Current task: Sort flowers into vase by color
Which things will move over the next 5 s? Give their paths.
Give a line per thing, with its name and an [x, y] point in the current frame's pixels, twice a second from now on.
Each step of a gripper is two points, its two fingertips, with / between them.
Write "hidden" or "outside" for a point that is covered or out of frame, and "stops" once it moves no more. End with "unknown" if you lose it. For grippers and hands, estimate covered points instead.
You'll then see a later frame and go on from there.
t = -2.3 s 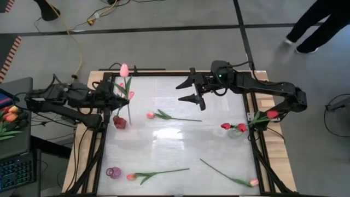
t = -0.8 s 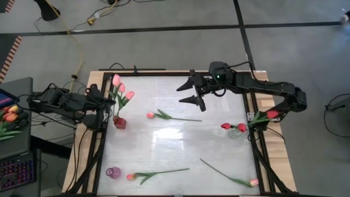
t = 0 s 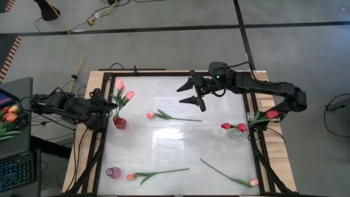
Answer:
robot's left gripper: [119, 106]/[119, 106] [118, 113]/[118, 113] [118, 114]/[118, 114] [114, 113]/[115, 115] [111, 116]/[111, 118] [114, 126]/[114, 128] [113, 131]/[113, 132] [112, 133]/[111, 134] [113, 132]/[112, 134] [115, 131]/[115, 132] [107, 133]/[107, 135]
robot's right gripper: [179, 102]/[176, 92] [179, 102]/[176, 91] [179, 102]/[176, 91] [179, 102]/[176, 91] [180, 104]/[178, 94] [192, 102]/[194, 93] [191, 88]/[194, 79] [190, 95]/[193, 87] [184, 99]/[187, 90] [181, 95]/[184, 87] [175, 114]/[176, 106]

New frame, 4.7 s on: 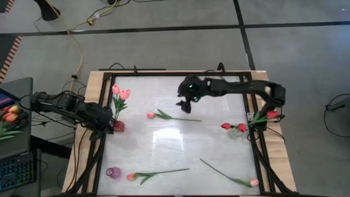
pink tulip: [170, 117] [170, 117] [170, 117] [170, 117] [170, 104] [182, 65] [220, 62] [209, 99] [202, 135] [204, 153] [196, 141]
robot's left gripper: [114, 132]/[114, 134] [106, 130]/[106, 132] [107, 129]/[107, 131] [107, 130]/[107, 131] [107, 130]/[107, 131] [107, 129]/[107, 131] [107, 129]/[107, 131] [108, 129]/[108, 130] [108, 128]/[108, 130] [106, 132]/[105, 134] [104, 144]/[104, 144]
robot's right gripper: [176, 104]/[177, 96] [174, 118]/[175, 110] [176, 120]/[177, 112] [177, 121]/[177, 119] [176, 108]/[176, 108] [192, 76]/[192, 76] [221, 80]/[221, 80] [210, 114]/[210, 114] [209, 146]/[209, 146] [213, 157]/[213, 157] [208, 152]/[208, 151]

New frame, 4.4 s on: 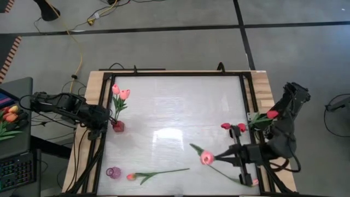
pink tulip: [205, 156] [198, 143] [190, 130] [183, 118] [180, 106] [177, 94] [166, 91] [164, 91] [163, 89] [136, 102] [102, 118]
robot's left gripper: [107, 130]/[107, 131] [101, 141]/[101, 141] [109, 152]/[109, 152] [132, 128]/[132, 129] [156, 109]/[157, 120] [173, 97]/[174, 109] [174, 92]/[174, 101] [174, 91]/[174, 100] [172, 95]/[172, 95] [157, 93]/[157, 93] [109, 130]/[109, 130]
robot's right gripper: [215, 159]/[215, 158] [209, 151]/[209, 151] [206, 148]/[206, 148] [192, 128]/[192, 128] [185, 106]/[185, 106] [184, 104]/[184, 104] [173, 100]/[173, 100] [170, 100]/[170, 100] [170, 100]/[170, 99] [174, 107]/[175, 93] [177, 109]/[178, 94]

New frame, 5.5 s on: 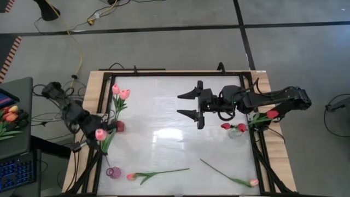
pink tulip: [104, 145] [101, 156] [104, 160] [107, 161] [107, 160] [108, 159] [109, 156] stops
robot's left gripper: [107, 155]/[107, 155] [103, 165]/[103, 165] [105, 167]/[105, 167] [107, 166]/[107, 166] [107, 166]/[106, 166] [108, 165]/[105, 167] [108, 162]/[104, 165] [103, 159]/[98, 162] [92, 155]/[89, 158] [108, 119]/[106, 124] [111, 112]/[110, 119]

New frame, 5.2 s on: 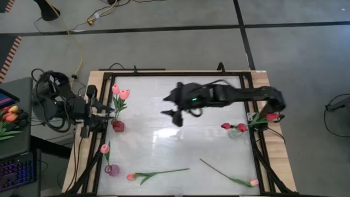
robot's right gripper: [162, 113]/[164, 101] [167, 130]/[168, 117] [201, 92]/[209, 80] [223, 113]/[228, 99] [242, 165]/[241, 149] outside/[241, 185] outside/[212, 195] outside outside/[215, 189] [216, 185]/[224, 176] [221, 180]/[228, 172]

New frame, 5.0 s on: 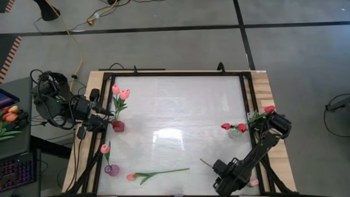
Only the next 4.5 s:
pink tulip: [232, 176] [232, 177] [230, 172] [212, 167] [190, 160] [176, 153] [165, 144] [158, 137] [156, 135] [156, 132]
robot's left gripper: [115, 117]/[113, 122] [114, 118]/[113, 124] [114, 118]/[113, 124] [114, 118]/[113, 124] [114, 119]/[112, 125] [111, 132]/[108, 138] [132, 140]/[130, 146] [143, 140]/[142, 142] [149, 133]/[148, 132] [148, 128]/[147, 128]
robot's right gripper: [221, 180]/[228, 172] [228, 181]/[230, 179] [228, 174]/[228, 173] [212, 171]/[212, 171] [191, 162]/[191, 162] [173, 158]/[173, 157] [161, 145]/[161, 144] [158, 141]/[158, 141] [157, 141]/[157, 141] [154, 131]/[154, 131]

